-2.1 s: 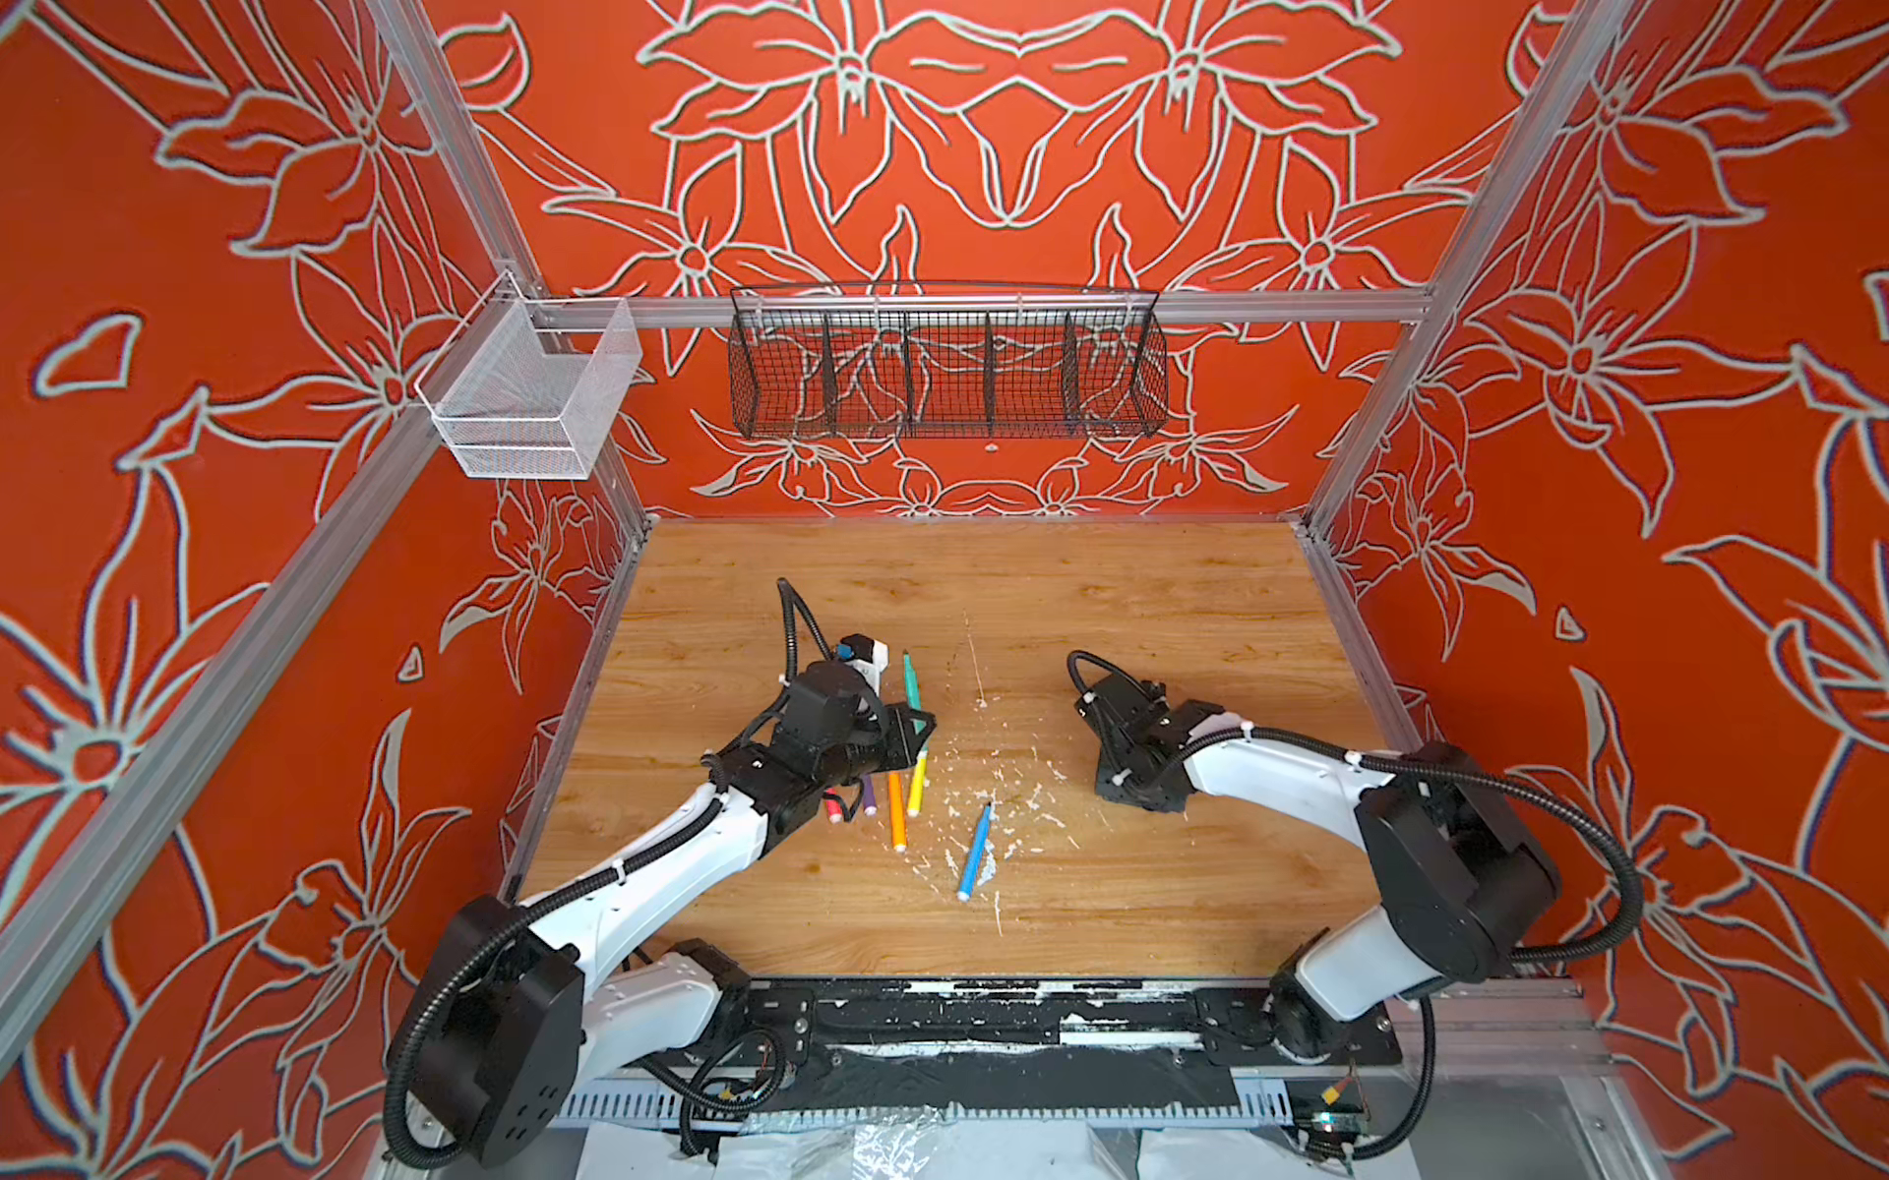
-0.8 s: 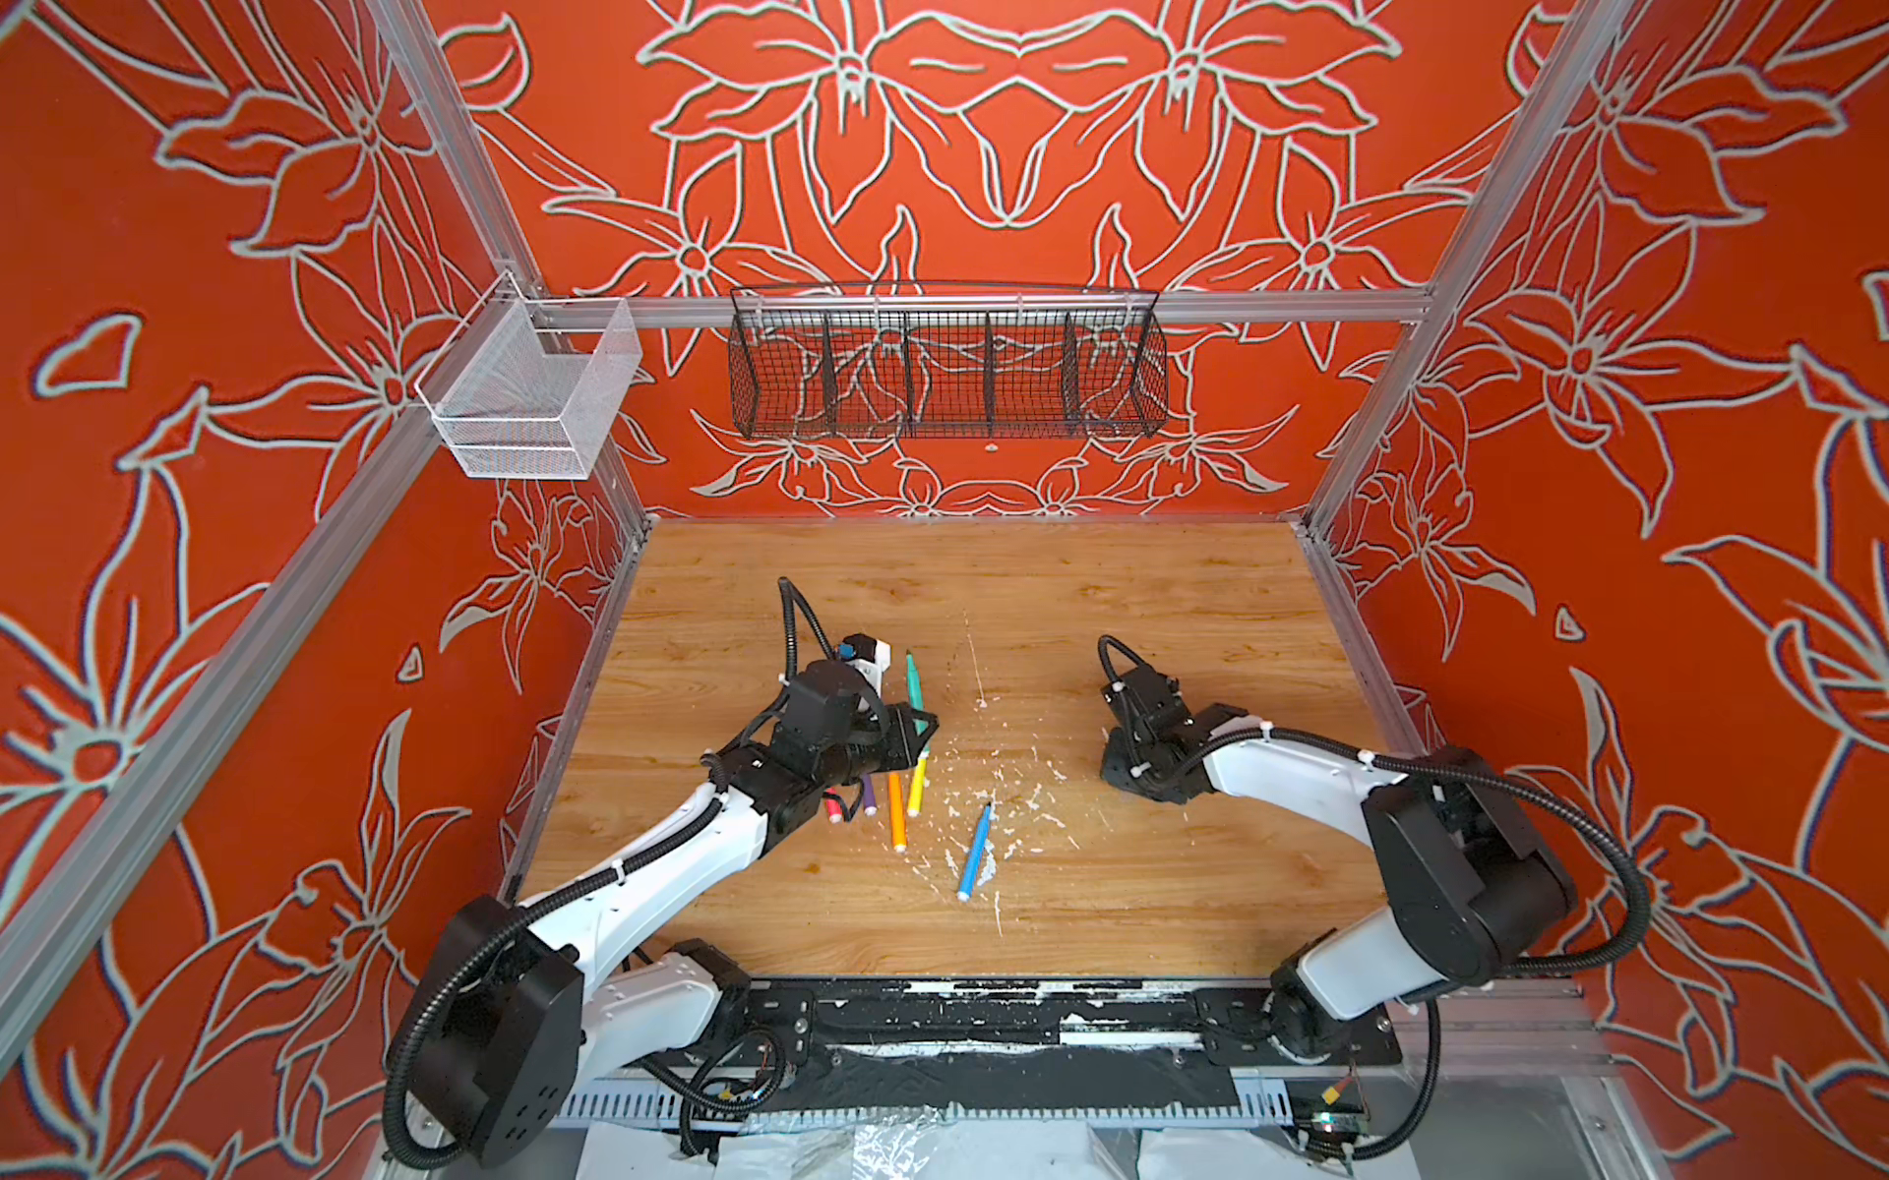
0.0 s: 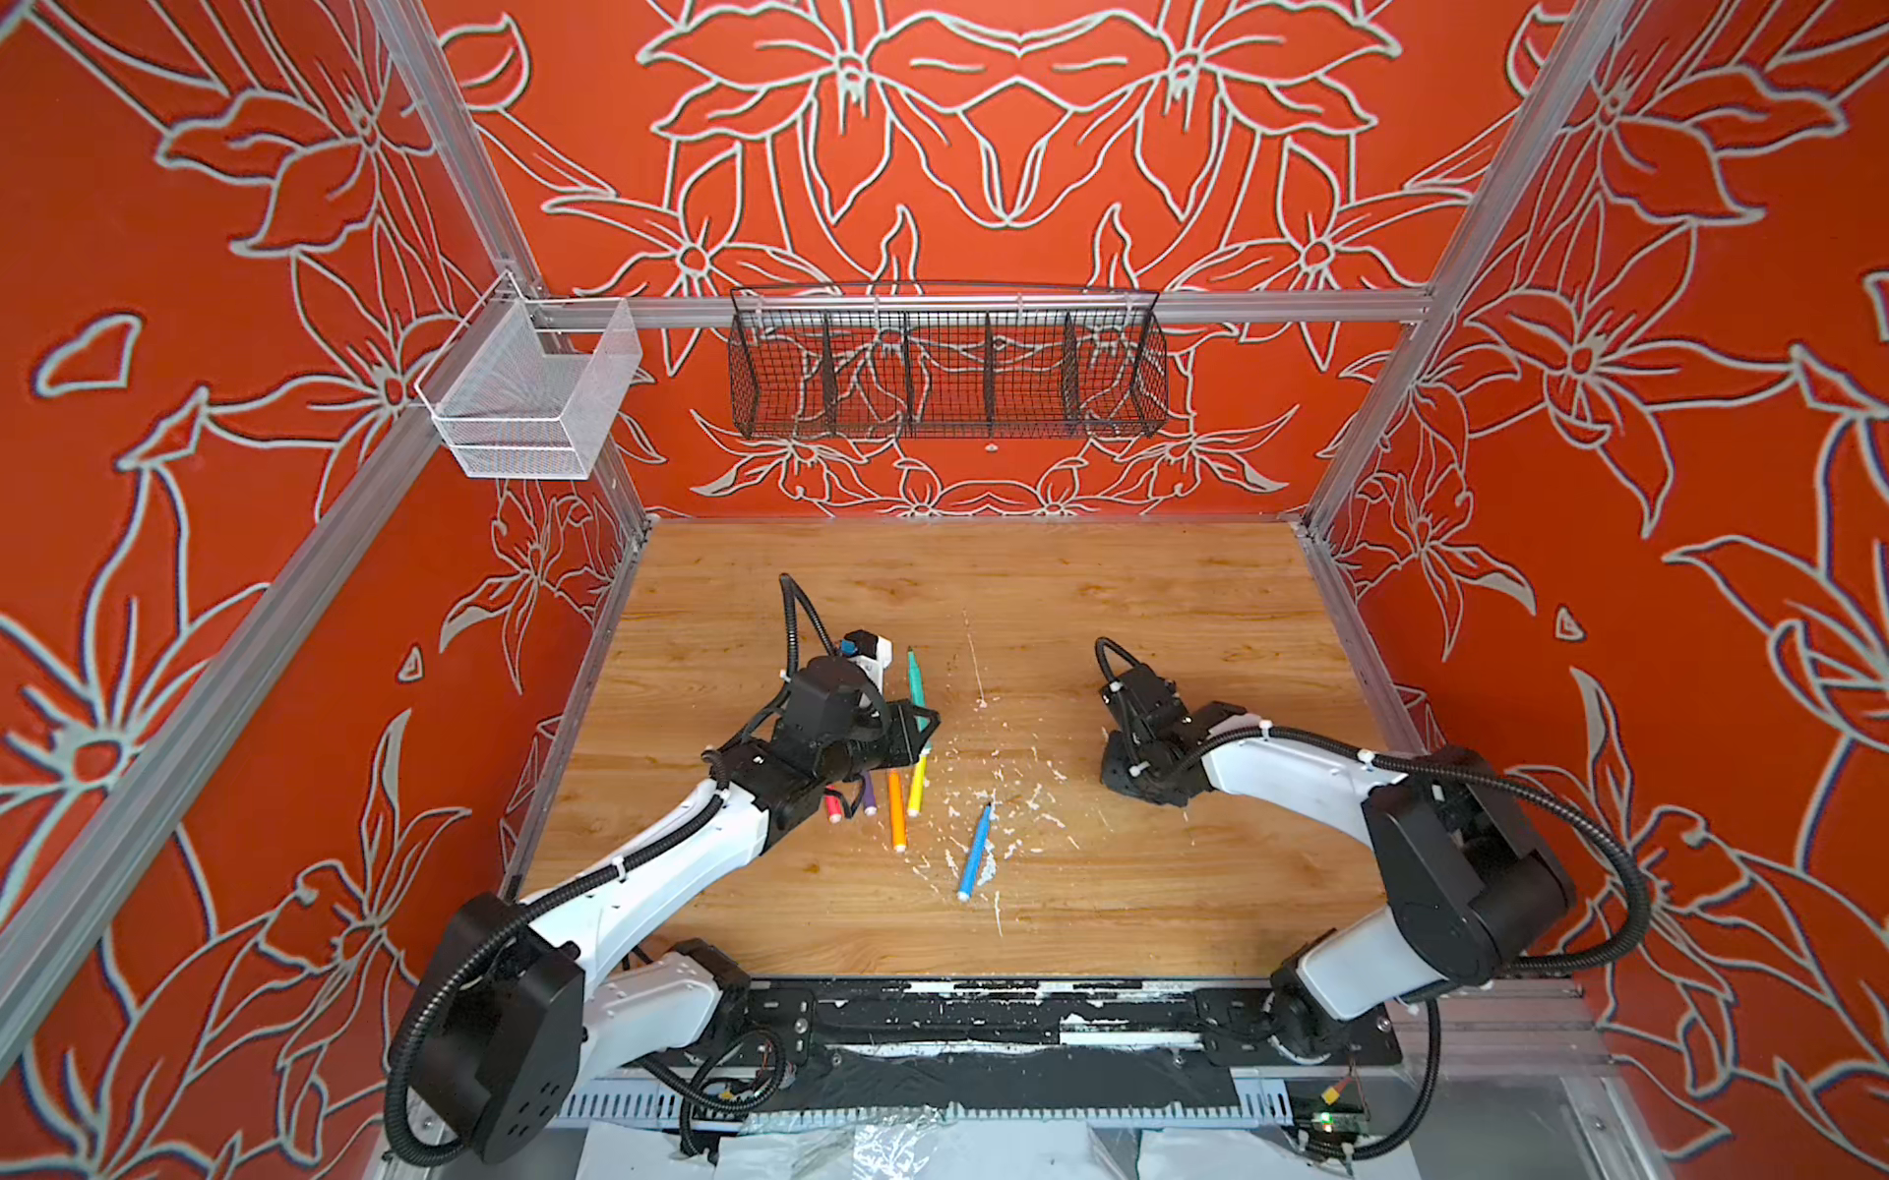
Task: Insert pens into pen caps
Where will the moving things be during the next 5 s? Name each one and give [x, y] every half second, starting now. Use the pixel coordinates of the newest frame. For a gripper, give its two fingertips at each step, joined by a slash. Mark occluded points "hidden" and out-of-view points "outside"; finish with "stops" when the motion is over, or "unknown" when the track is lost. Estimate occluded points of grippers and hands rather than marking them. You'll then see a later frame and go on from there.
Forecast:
green pen: [918, 708] [921, 708] [971, 723] [994, 748] stops
clear pen cap: hidden hidden hidden [1110, 676] [1088, 673] [1053, 670] [1023, 668] [1017, 673] [1013, 678] [1010, 685] [1008, 693]
left gripper: [939, 714]/[936, 726] [941, 714]/[939, 726] [989, 732]/[986, 746] [1012, 761]/[1009, 776] stops
right gripper: [1104, 770]/[1107, 779] [1104, 770]/[1107, 779] [1133, 785]/[1133, 796] [1112, 705]/[1112, 716] [1083, 670]/[1083, 681] [1049, 665]/[1049, 677] [1020, 661]/[1020, 673] [1014, 665]/[1014, 676] [1010, 669]/[1010, 681] [1014, 675]/[1013, 687] [1020, 682]/[1018, 694]

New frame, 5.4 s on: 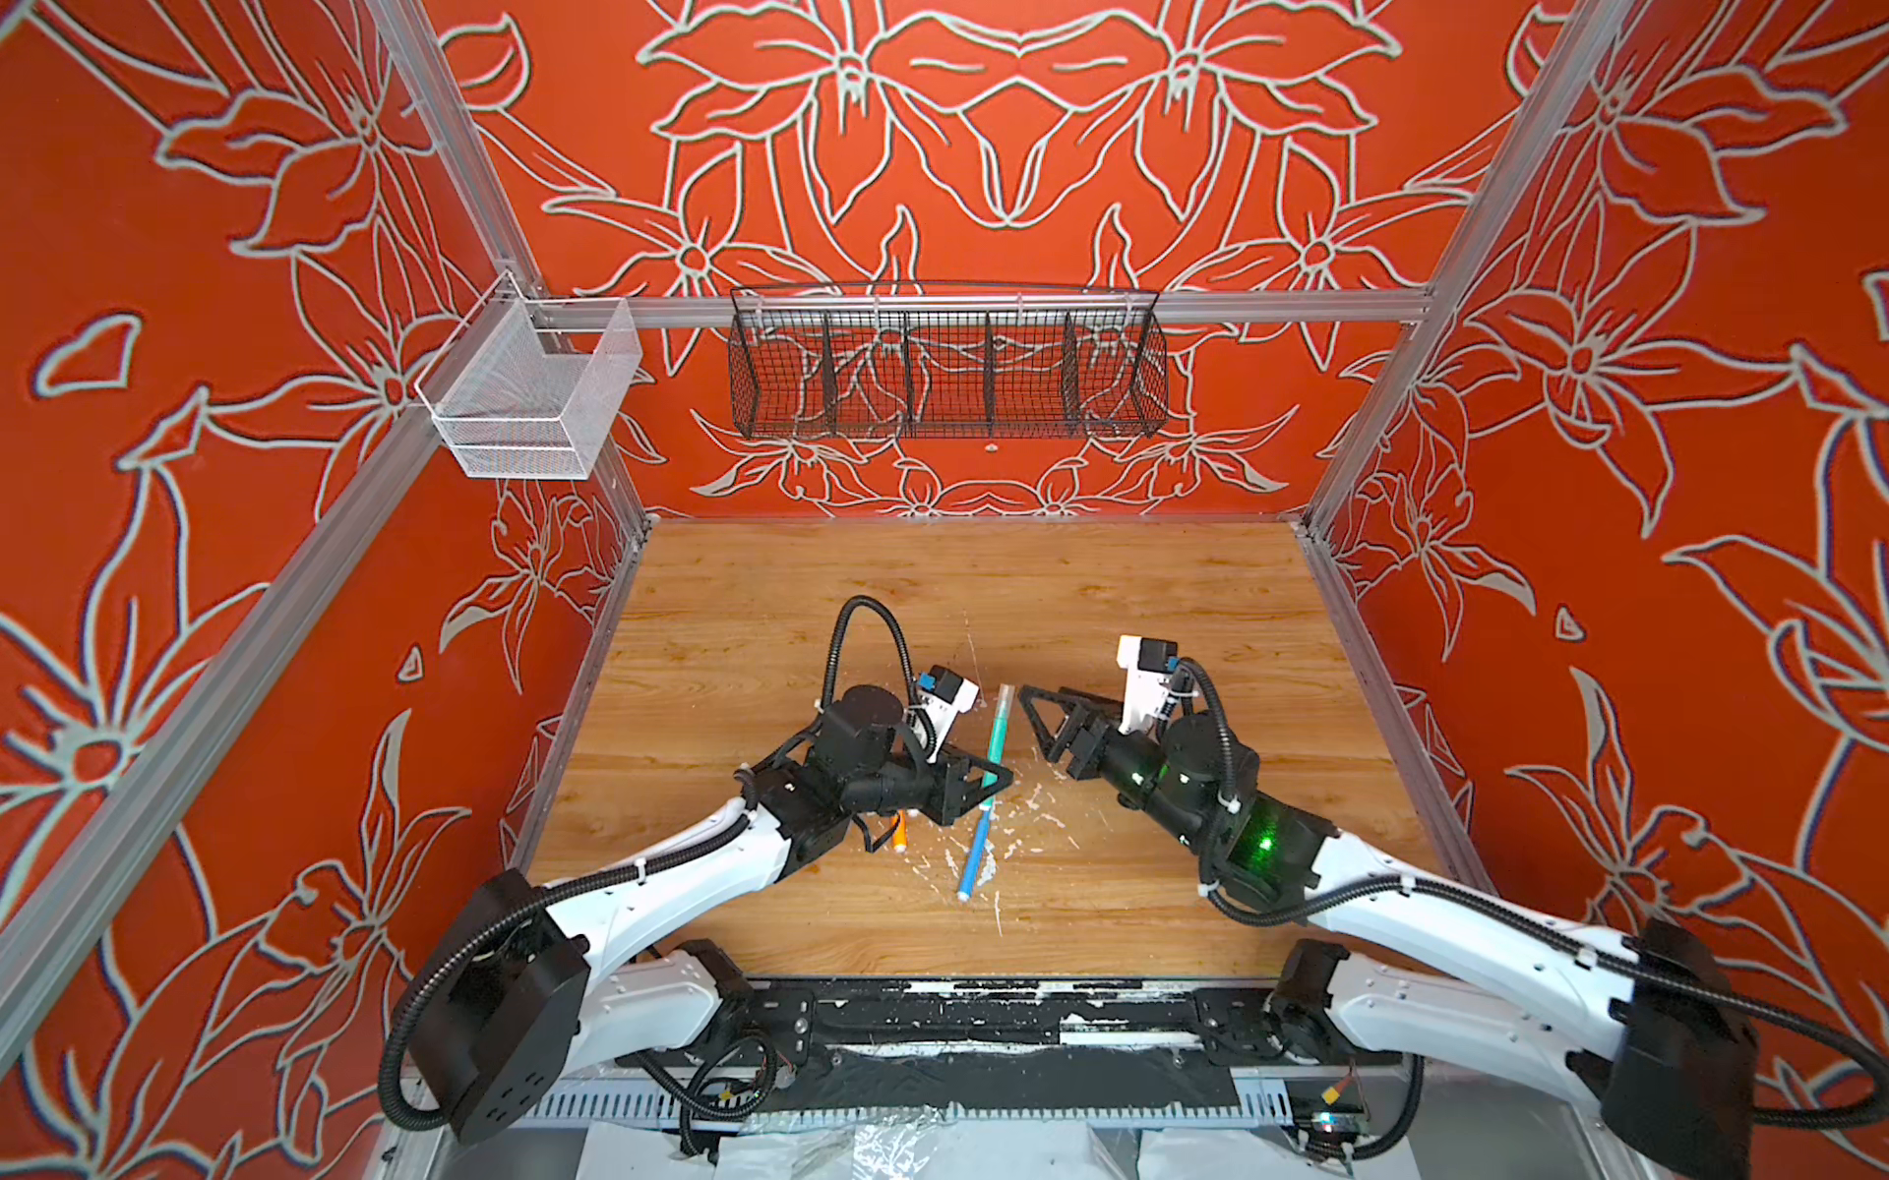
left gripper: [1012, 770]/[1009, 785] [1007, 775]/[1003, 790] [1003, 780]/[997, 795] [1001, 782]/[995, 796] [1001, 782]/[995, 796] [998, 782]/[989, 796] [1001, 758]/[992, 773] [989, 764]/[980, 779] [979, 776]/[970, 792] stops
right gripper: [1024, 687]/[1021, 699] [1017, 682]/[1017, 702] [1009, 678]/[1014, 704] [999, 679]/[1012, 716] [986, 693]/[1009, 735] [989, 690]/[1009, 735] [1003, 667]/[1015, 708] [996, 673]/[1008, 714] [990, 686]/[1002, 730] [1010, 691]/[1019, 735] [1089, 683]/[1083, 738]

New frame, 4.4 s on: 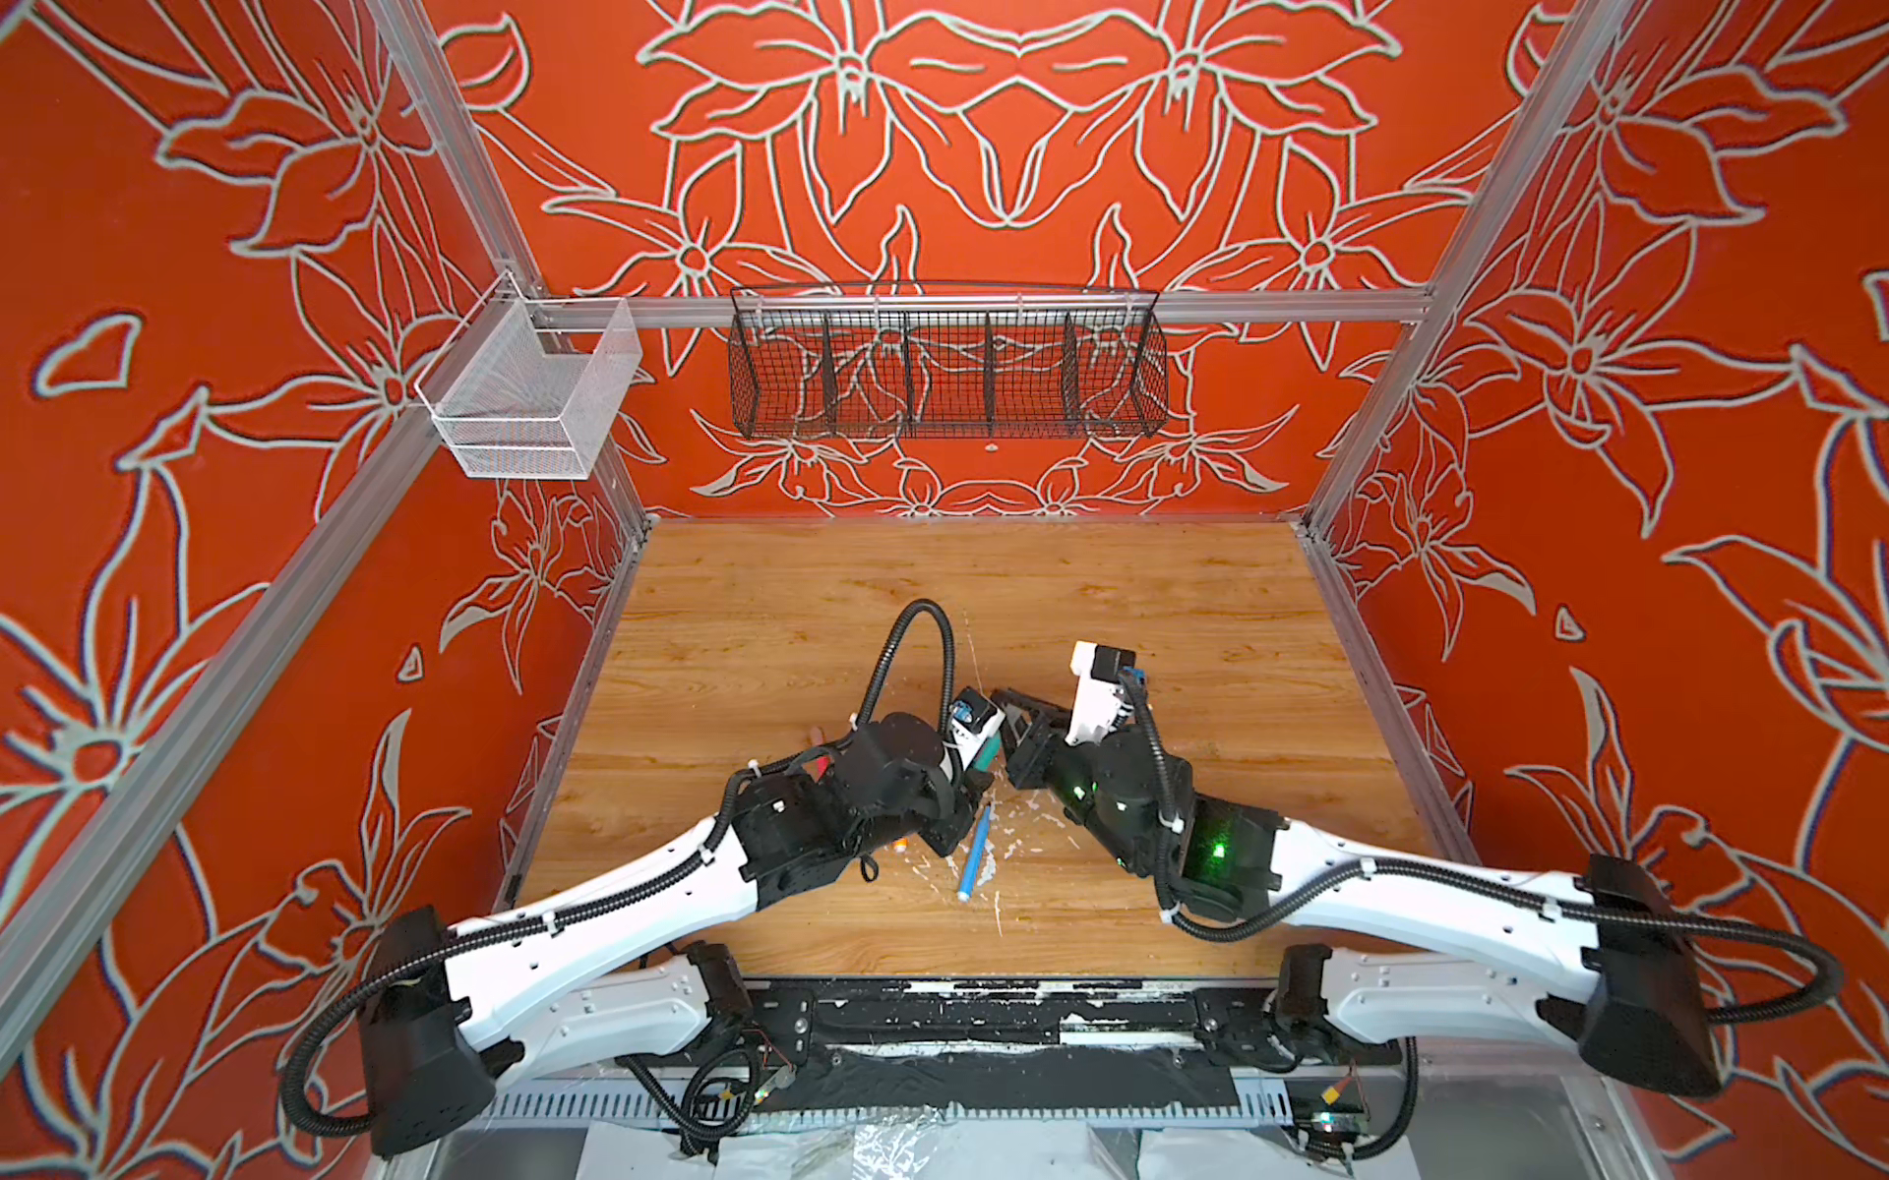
clear pen cap: [1001, 729] hidden hidden hidden hidden hidden hidden [965, 743] hidden hidden hidden
left gripper: [986, 779]/[977, 796] [983, 782]/[971, 794] [980, 785]/[965, 791] [968, 785]/[953, 782] [968, 788]/[946, 784] [968, 788]/[941, 783] [966, 807]/[939, 806] [968, 866]/[943, 867] [992, 858]/[962, 855] stops
right gripper: [995, 693]/[1006, 735] [1073, 684]/[1070, 737] [1151, 676]/[1133, 740] [1136, 664]/[1119, 729] [1133, 666]/[1115, 730] [1129, 667]/[1113, 732] stops

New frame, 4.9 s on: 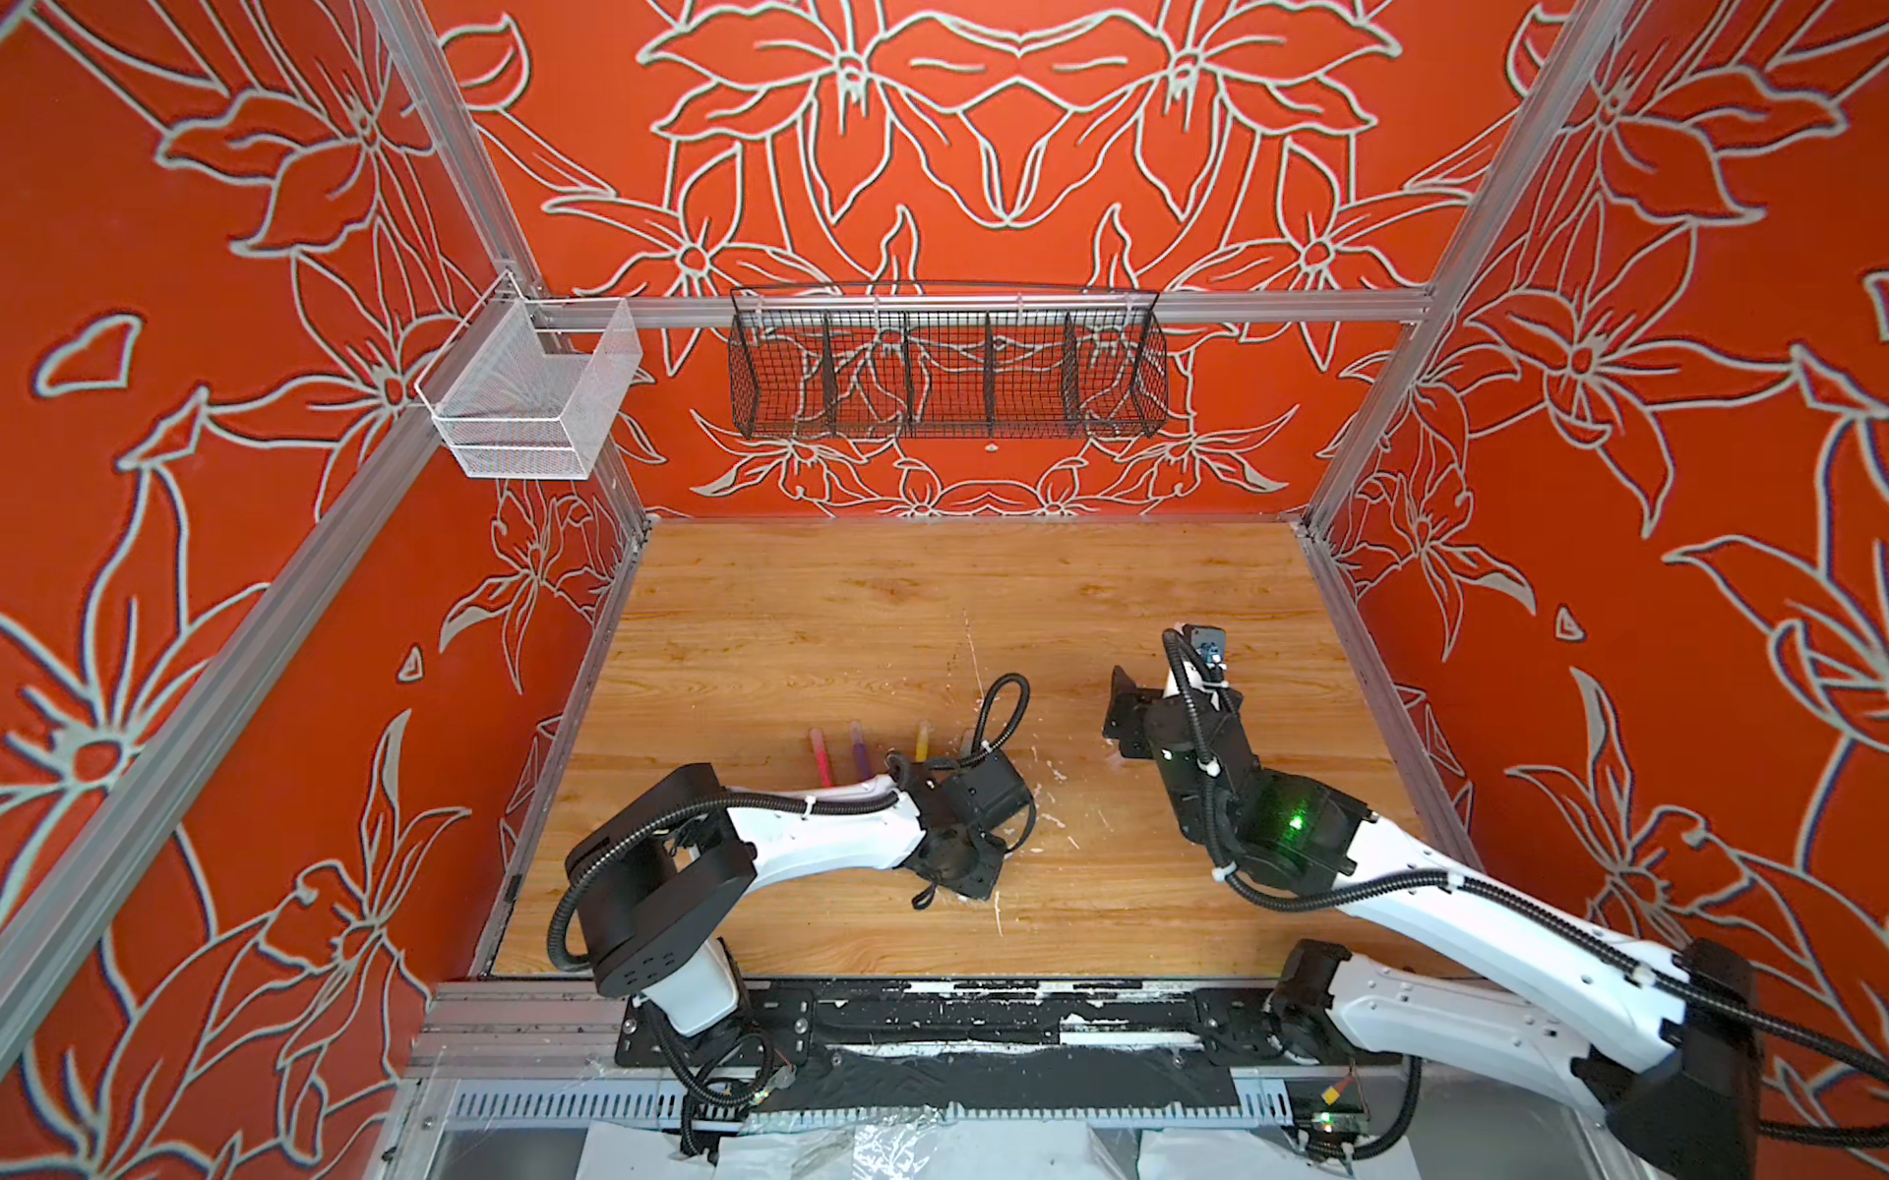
blue pen: hidden hidden hidden hidden [1015, 681] [995, 714] [1016, 711] [1043, 729] [1059, 737] stops
left gripper: [986, 858]/[962, 853] [983, 858]/[968, 855] [986, 849]/[971, 846] [989, 841]/[974, 838] [1019, 697]/[1005, 702] [1001, 729]/[986, 737] [1019, 729]/[1009, 740] [1041, 747]/[1033, 761] [1058, 757]/[1049, 772] stops
right gripper: [1116, 667]/[1107, 732] [1116, 667]/[1104, 732] [1117, 667]/[1107, 732] [1119, 667]/[1110, 732] [1143, 667]/[1133, 732] [1077, 690]/[1086, 746] [1033, 716]/[1052, 778] [1031, 718]/[1054, 778] [1042, 710]/[1064, 765] stops

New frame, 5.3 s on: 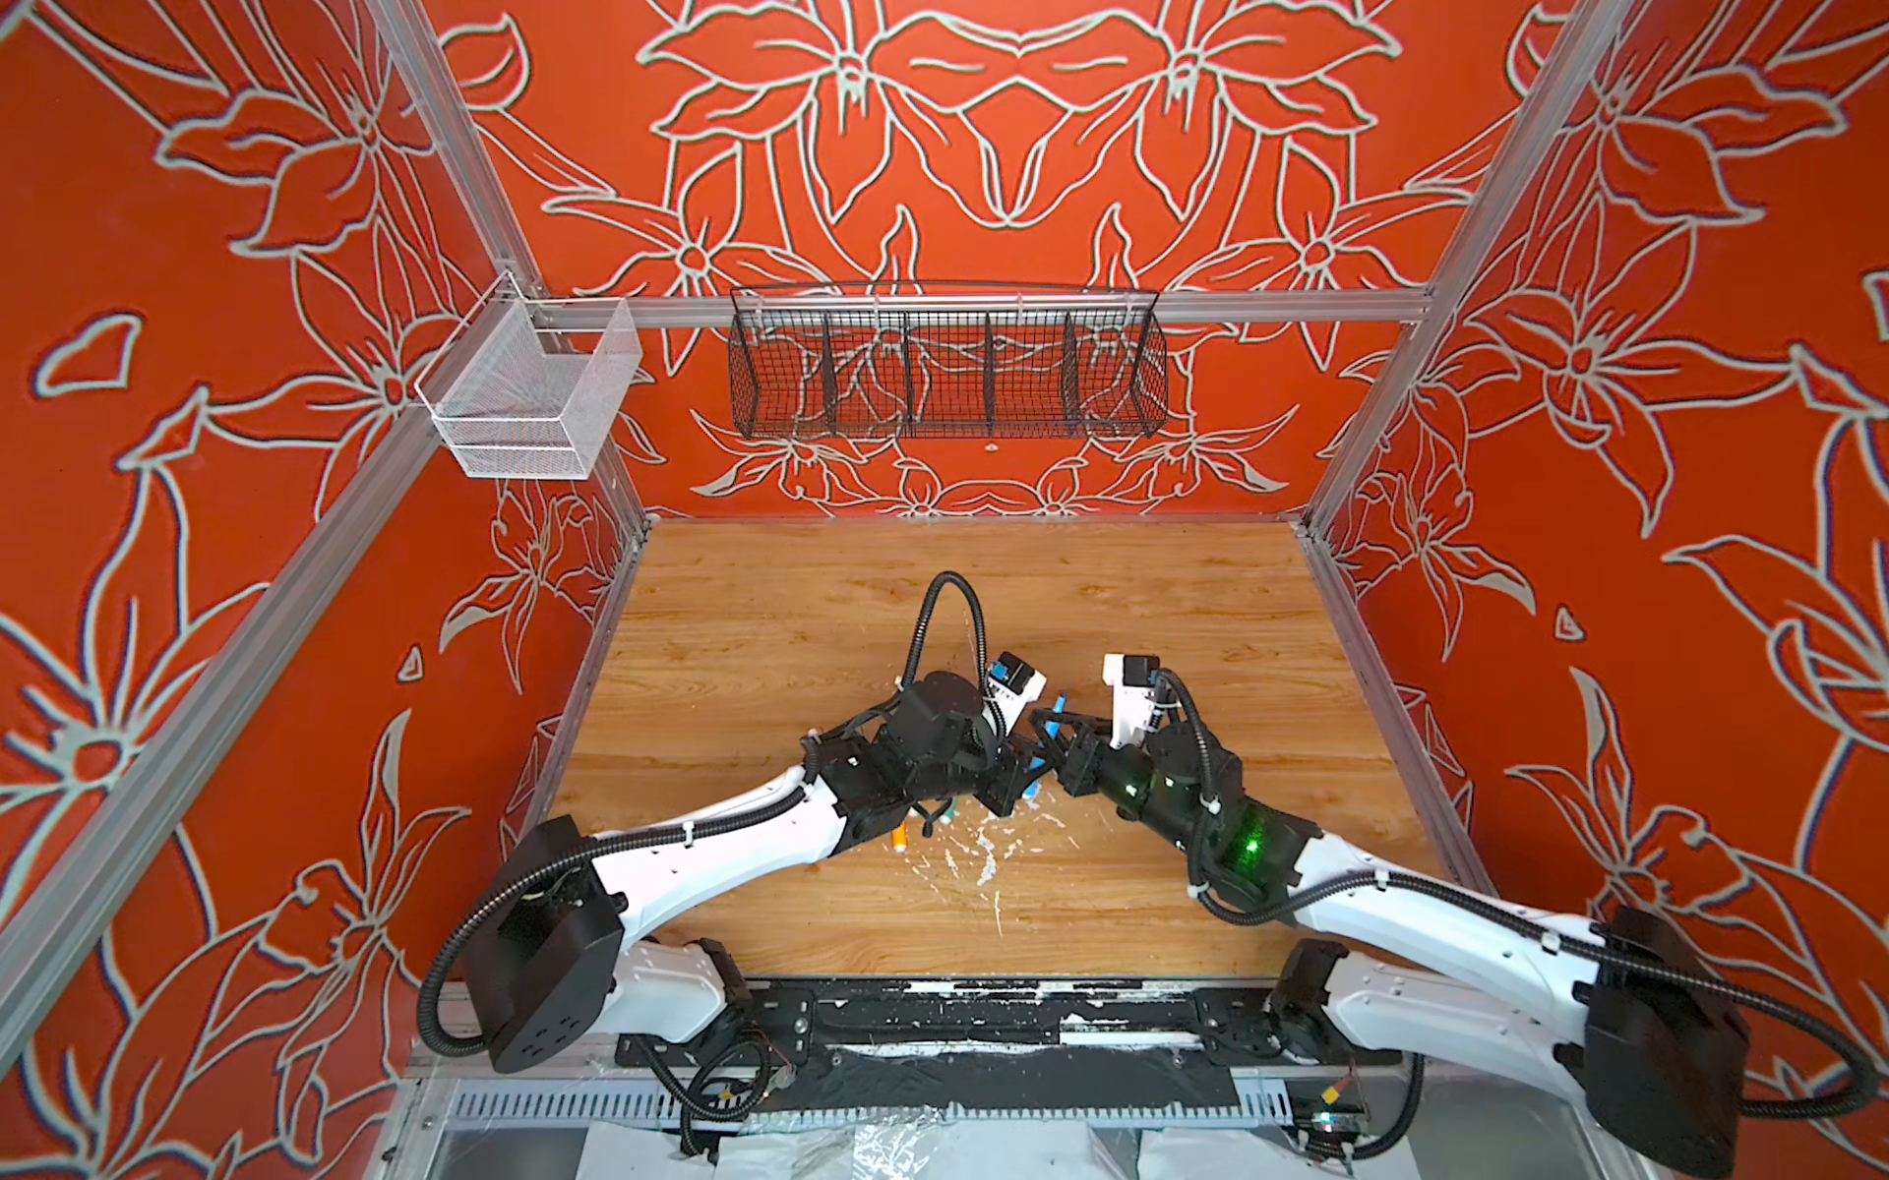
blue pen: [1045, 749] [1027, 737] [977, 721] [927, 705] [927, 705] [930, 705] [936, 708] [957, 714] stops
left gripper: [1048, 764]/[1039, 779] [1036, 749]/[1027, 764] [989, 730]/[981, 745] [941, 711]/[936, 726] [941, 711]/[936, 726] [944, 711]/[939, 726] [950, 717]/[944, 732] [972, 717]/[966, 732] stops
right gripper: [1033, 714]/[1054, 758] [1033, 714]/[1051, 776] [1045, 723]/[1058, 770] [1057, 732]/[1066, 764] [1080, 740]/[1080, 767] [1071, 729]/[1068, 752] [1077, 729]/[1074, 752] [1076, 728]/[1073, 749] [1072, 726]/[1070, 747] [1077, 729]/[1077, 750] [1092, 733]/[1092, 752]

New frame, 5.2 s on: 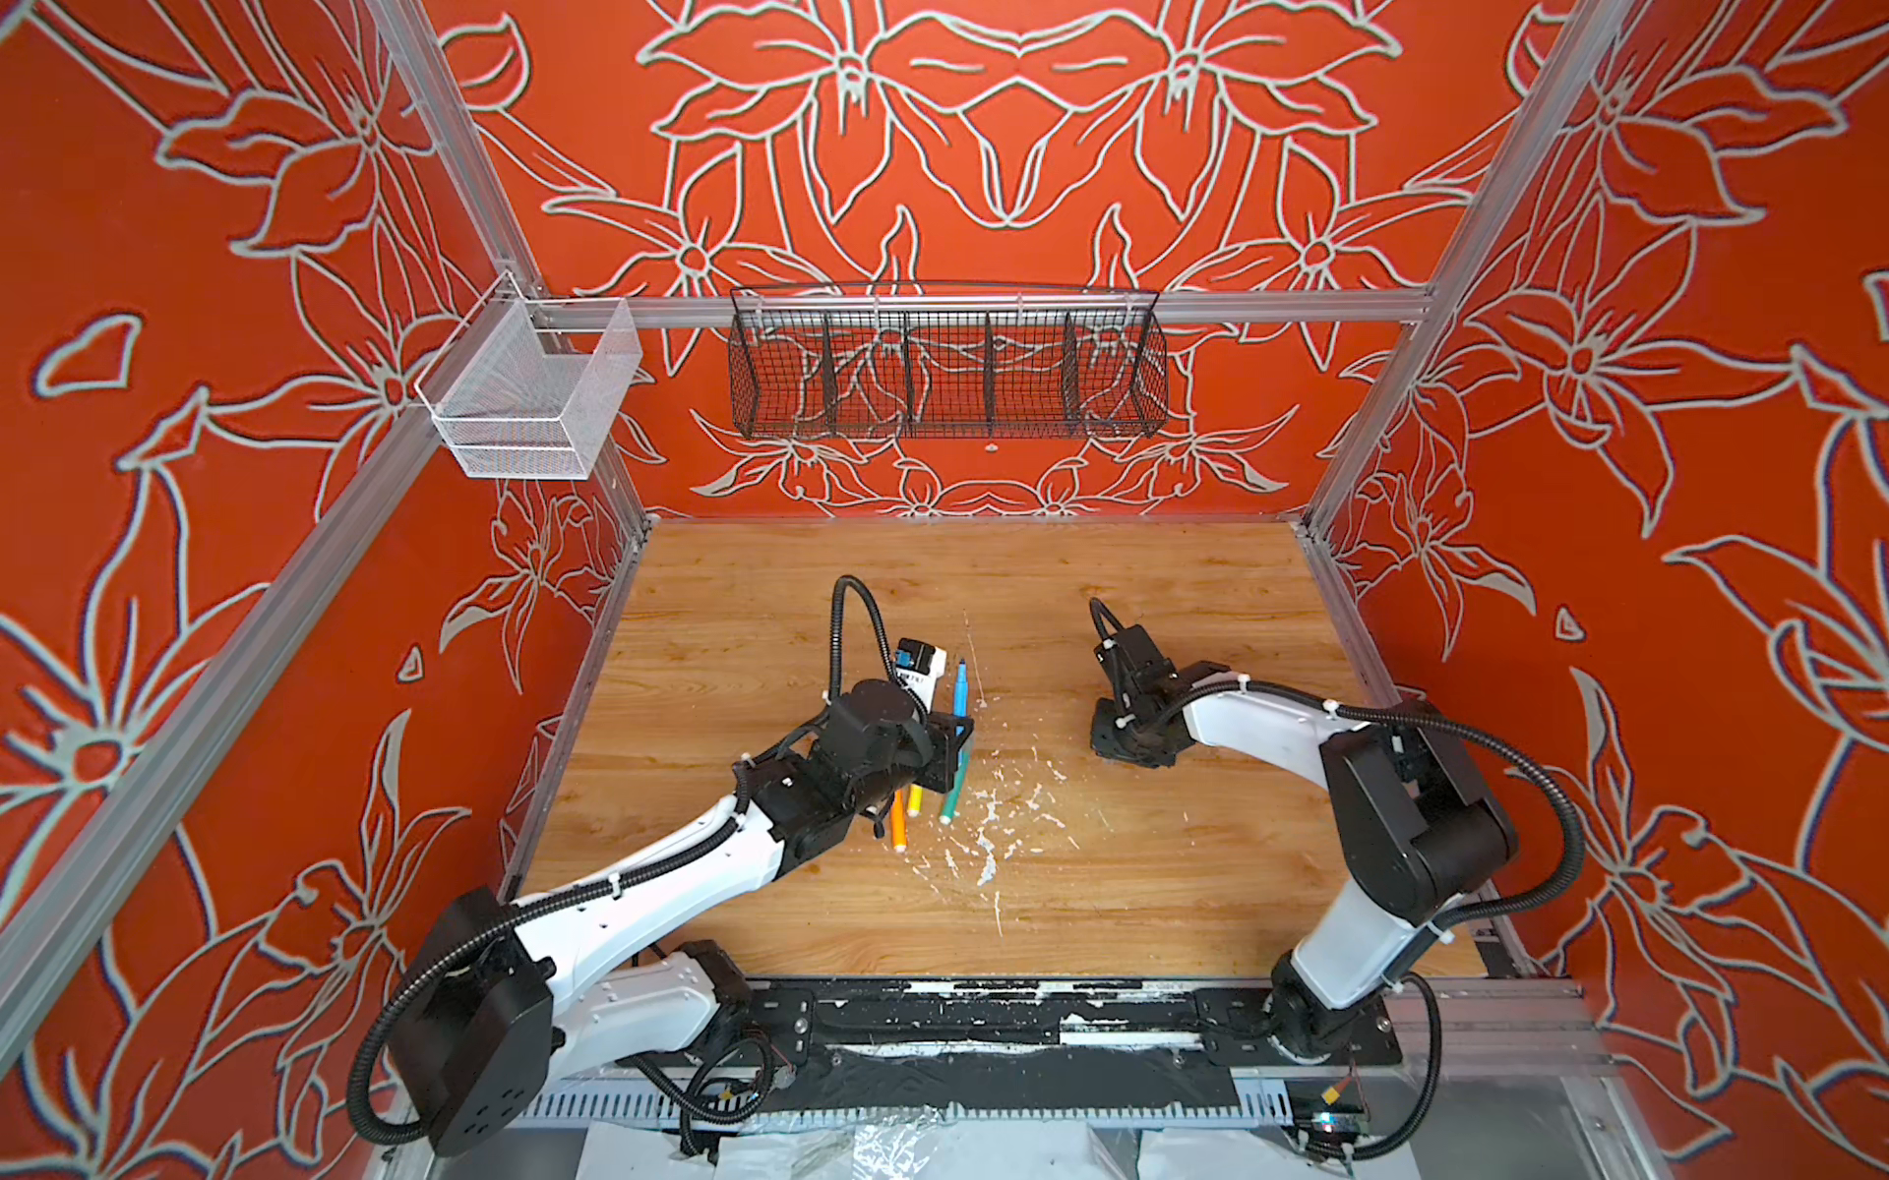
blue pen: [959, 717] [959, 714] [959, 714] [968, 715] [980, 717] [995, 722] [1014, 735] stops
clear pen cap: hidden hidden hidden hidden hidden hidden [1063, 637] [1048, 641] [1031, 649] [1035, 662] [1039, 673]
left gripper: [974, 720]/[968, 735] [974, 717]/[968, 732] [974, 717]/[968, 732] [983, 721]/[977, 736] [995, 726]/[989, 740] [1013, 731]/[1007, 746] [1029, 742]/[1026, 757] stops
right gripper: [1098, 735]/[1098, 752] [1096, 739]/[1098, 755] [1093, 743]/[1096, 755] [1101, 753]/[1104, 764] [1113, 764]/[1116, 776] [1080, 678]/[1082, 690] [1063, 649]/[1064, 661] [1042, 641]/[1042, 653] [1025, 648]/[1025, 660] [1029, 659]/[1028, 671] [1033, 670]/[1030, 681]

